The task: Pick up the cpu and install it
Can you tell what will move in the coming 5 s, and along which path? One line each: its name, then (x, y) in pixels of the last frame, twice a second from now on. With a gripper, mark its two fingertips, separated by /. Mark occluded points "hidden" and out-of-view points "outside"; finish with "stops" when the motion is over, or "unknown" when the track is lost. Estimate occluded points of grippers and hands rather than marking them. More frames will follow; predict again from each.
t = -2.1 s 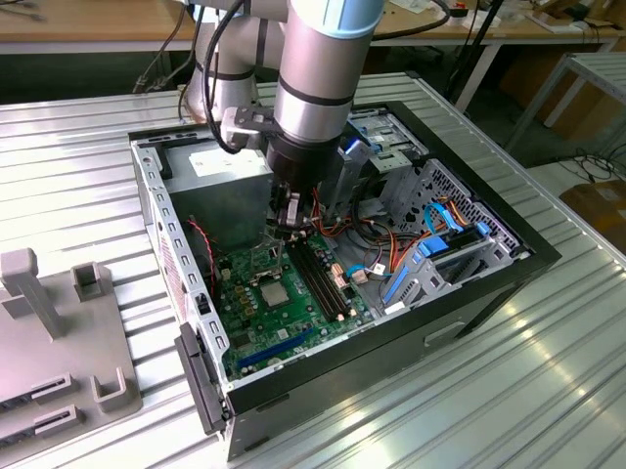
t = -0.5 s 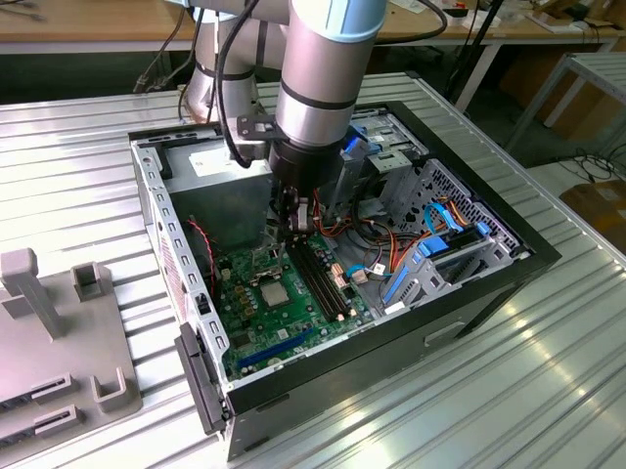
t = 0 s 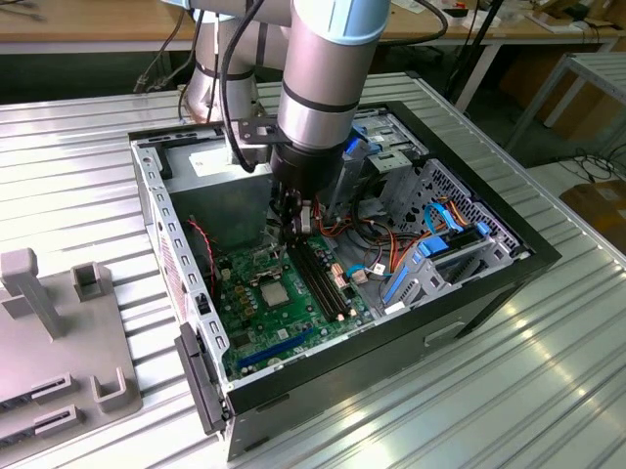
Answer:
metal CPU socket load plate: (266, 258) (266, 259) (266, 260) (265, 263) (273, 292) stops
gripper: (287, 242)/(287, 242) (288, 244)/(289, 244) (289, 246)/(289, 246) (291, 249)/(291, 249) (292, 251)/(292, 252) (292, 252)/(292, 252) (292, 252)/(292, 252) (291, 252)/(291, 252) (284, 255)/(284, 255) stops

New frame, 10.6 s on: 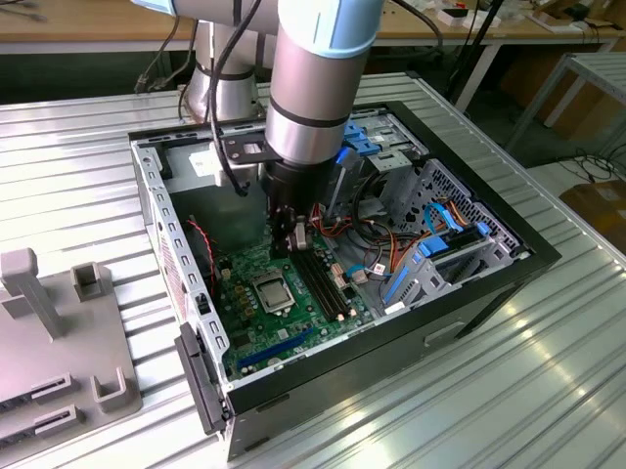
gripper: (279, 256)/(280, 257) (294, 252)/(294, 252) (300, 250)/(301, 250) (301, 247)/(302, 248) (301, 245)/(301, 245) (299, 243)/(299, 244) (297, 241)/(297, 241) (294, 236)/(294, 236) (290, 235)/(291, 235) (287, 236)/(287, 236) (284, 237)/(284, 237)

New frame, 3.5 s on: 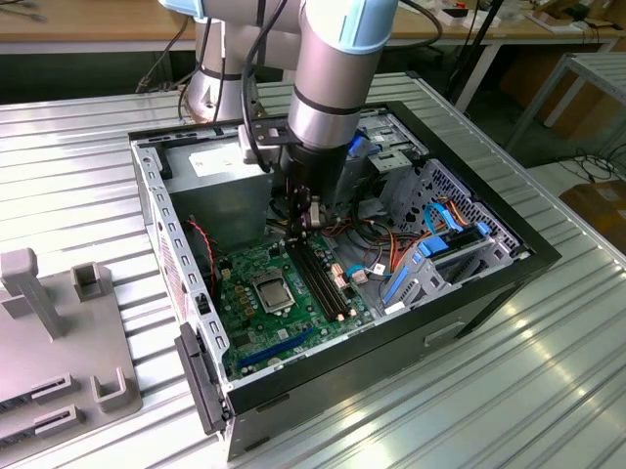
gripper: (294, 236)/(294, 236) (290, 235)/(291, 235) (287, 236)/(287, 236) (284, 237)/(284, 237) (282, 239)/(282, 240) (282, 240)/(282, 240) (280, 240)/(280, 240) (283, 241)/(283, 241) (287, 246)/(287, 246) stops

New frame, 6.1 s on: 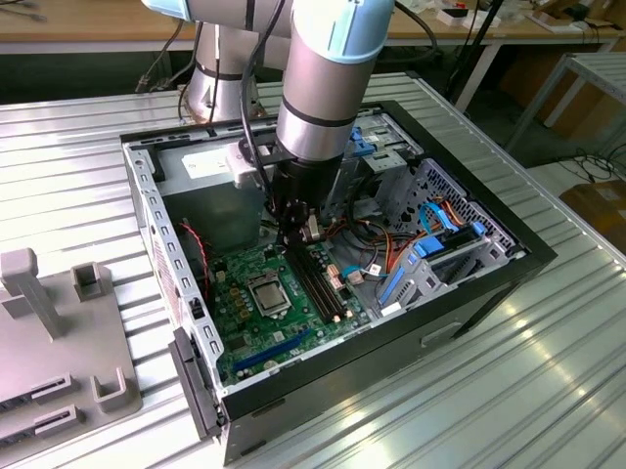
thin metal socket lever: (277, 259) (277, 259) (277, 259) (277, 260) (278, 261) (278, 263) (279, 265) (280, 267) (281, 269) (282, 272) (283, 276)
gripper: (285, 248)/(285, 248) (285, 247)/(286, 248) (287, 248)/(287, 248) (288, 249)/(288, 250) (289, 251)/(289, 251) (287, 258)/(287, 259) (288, 261)/(288, 262) (290, 265)/(290, 265) (292, 269)/(292, 270) (293, 274)/(293, 274) (294, 279)/(294, 280)

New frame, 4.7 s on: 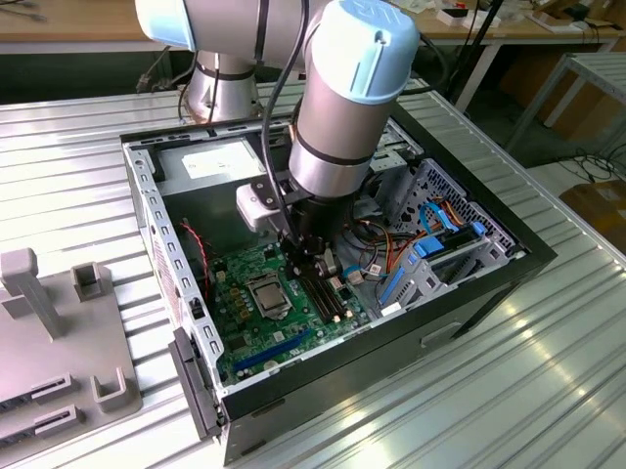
thin metal socket lever: (283, 274) (283, 278) (284, 280) (285, 282) (285, 283) (285, 285) stops
gripper: (294, 276)/(294, 276) (294, 282)/(294, 282) (296, 286)/(296, 287) (296, 288)/(296, 289) (296, 290)/(296, 290) (297, 292)/(297, 293) (297, 294)/(298, 295) (297, 295)/(297, 296) (297, 296)/(297, 297) (298, 299)/(299, 299) (299, 301)/(299, 302)

